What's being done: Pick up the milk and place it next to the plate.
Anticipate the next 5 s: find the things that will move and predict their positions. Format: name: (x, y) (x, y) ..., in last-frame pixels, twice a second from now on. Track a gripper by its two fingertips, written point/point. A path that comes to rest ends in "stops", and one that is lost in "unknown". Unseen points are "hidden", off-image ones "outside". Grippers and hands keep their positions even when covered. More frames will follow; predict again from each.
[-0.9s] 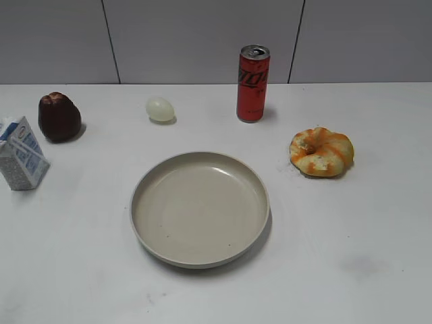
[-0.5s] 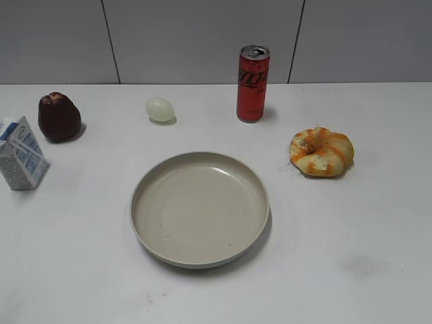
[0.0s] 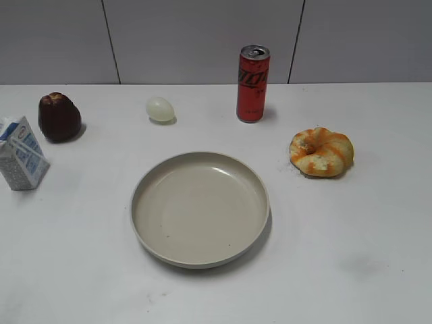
blue and white milk carton: (22, 153) (22, 153) (22, 153) (22, 153) (22, 153) (50, 148) (83, 146) (101, 195) (105, 192) stops
robot's left gripper: outside outside outside outside/(26, 136) (9, 154)/(30, 153) (7, 141)/(24, 140) (84, 143)/(104, 144) (94, 192)/(113, 191) (79, 190)/(125, 189) outside/(14, 72) outside

